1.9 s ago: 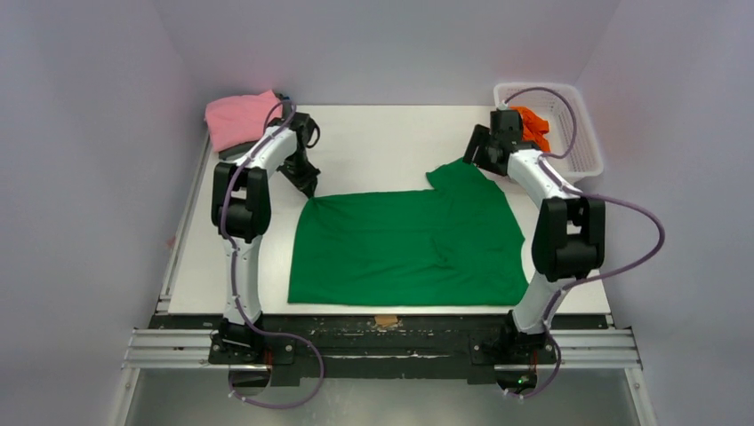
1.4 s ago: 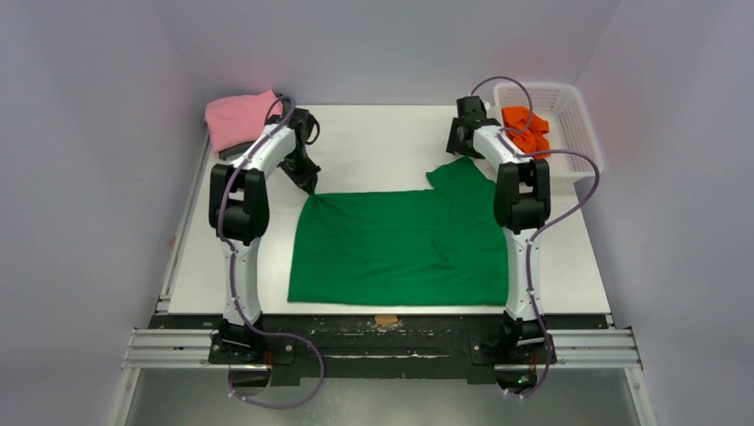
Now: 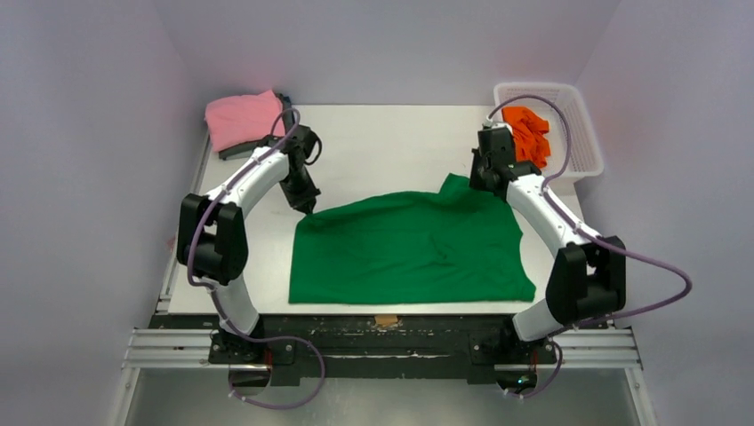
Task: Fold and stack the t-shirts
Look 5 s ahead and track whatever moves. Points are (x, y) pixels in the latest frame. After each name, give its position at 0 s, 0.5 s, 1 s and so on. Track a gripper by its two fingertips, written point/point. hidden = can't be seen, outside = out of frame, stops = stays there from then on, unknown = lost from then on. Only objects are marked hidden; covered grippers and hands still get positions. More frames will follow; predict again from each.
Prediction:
green t-shirt: (413, 248) (411, 260) (410, 265) (410, 265) (410, 265) (409, 265) (406, 267) (405, 267) (404, 268) (403, 269) (402, 261)
robot's left gripper: (310, 213)/(310, 213) (305, 231)/(305, 231) (303, 243)/(305, 242) (271, 260)/(306, 246) (310, 245)/(340, 232) (308, 248)/(338, 235) (308, 243)/(338, 231) (308, 243)/(338, 231) (308, 243)/(339, 230) (331, 248)/(363, 244) (311, 253)/(343, 246)
robot's right gripper: (476, 181)/(476, 181) (491, 219)/(491, 219) (487, 246)/(488, 246) (462, 268)/(485, 277) (452, 238)/(473, 245) (440, 253)/(461, 258) (418, 291)/(441, 293) (420, 263)/(447, 266) (399, 281)/(425, 278) (438, 255)/(469, 265) (445, 242)/(473, 253)

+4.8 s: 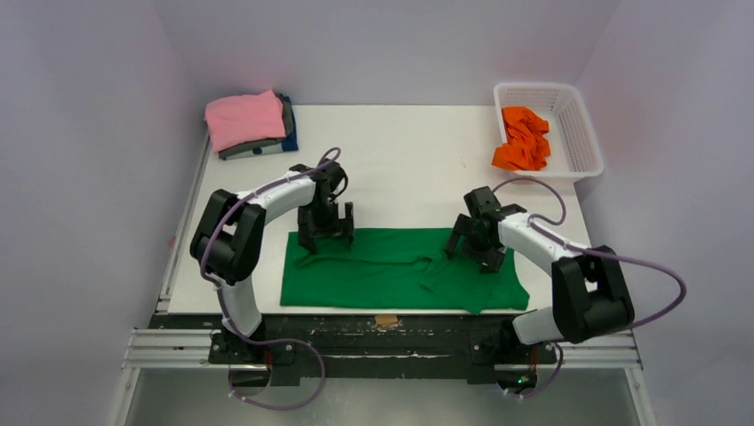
green t-shirt: (403, 269) (391, 238) (383, 217) (381, 206) (381, 206) (381, 206) (380, 212) (378, 211) (377, 195) (378, 187) (378, 187)
robot's left gripper: (317, 253)/(349, 248) (311, 265)/(342, 257) (362, 273)/(392, 260) (351, 265)/(384, 257) (326, 295)/(355, 291) (347, 295)/(349, 295) (351, 299)/(351, 299) (349, 292)/(349, 292) (345, 225)/(345, 225) (341, 200)/(341, 200) (321, 205)/(351, 197)
robot's right gripper: (449, 257)/(478, 270) (426, 187)/(452, 194) (373, 129)/(393, 136) (366, 117)/(389, 123) (408, 222)/(433, 226) (417, 287)/(436, 290) (417, 294)/(417, 294) (419, 297)/(419, 297) (409, 225)/(409, 225) (409, 193)/(410, 193) (409, 190)/(430, 196)

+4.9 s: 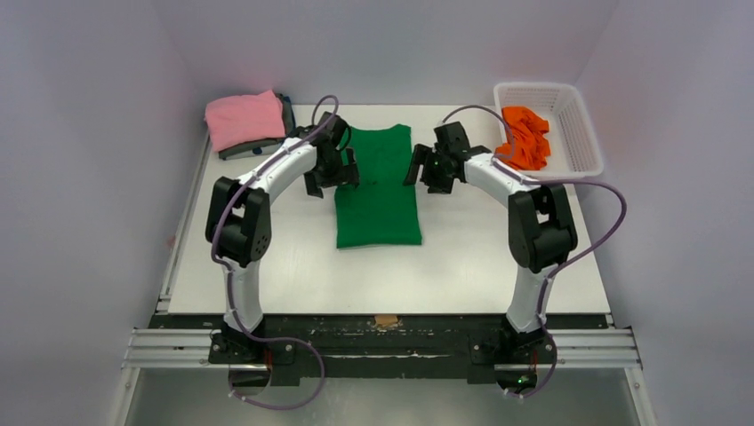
green t-shirt: (378, 187) (378, 187) (379, 197) (379, 210) (379, 222) (382, 214) (382, 204) (381, 201) (381, 201) (372, 192) (351, 175)
robot's left gripper: (325, 196)/(354, 189) (323, 242)/(344, 235) (346, 247)/(347, 247) (343, 270)/(343, 270) (332, 250)/(332, 250) (339, 193)/(339, 193) (344, 174)/(344, 174) (317, 187)/(345, 175) (328, 199)/(350, 189) (341, 198)/(355, 192) (356, 187)/(356, 186)
robot's right gripper: (405, 184)/(425, 190) (410, 229)/(427, 234) (409, 237)/(418, 239) (423, 266)/(423, 266) (424, 238)/(424, 238) (427, 196)/(427, 196) (421, 177)/(421, 177) (416, 159)/(437, 168) (392, 175)/(412, 181) (387, 165)/(405, 176) (408, 148)/(431, 158)

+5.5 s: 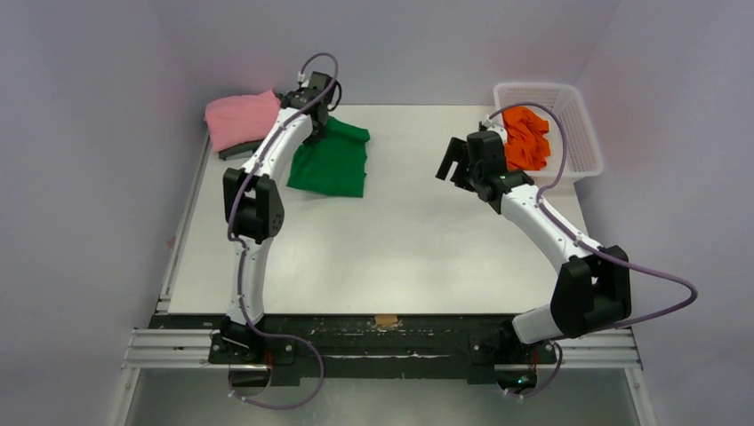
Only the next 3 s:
green t-shirt: (330, 158) (295, 121) (270, 97) (255, 103) (252, 112) stops
robot's left gripper: (307, 141)/(307, 141) (268, 94)/(268, 94) (243, 77)/(244, 77) (214, 93)/(223, 90) (194, 98)/(221, 81) (255, 140)/(283, 124) (273, 235)/(303, 221)
robot's right gripper: (440, 170)/(466, 180) (444, 170)/(472, 179) (444, 176)/(472, 184) (443, 182)/(471, 190) (443, 180)/(471, 189) (464, 190)/(493, 202) (488, 207)/(517, 221)

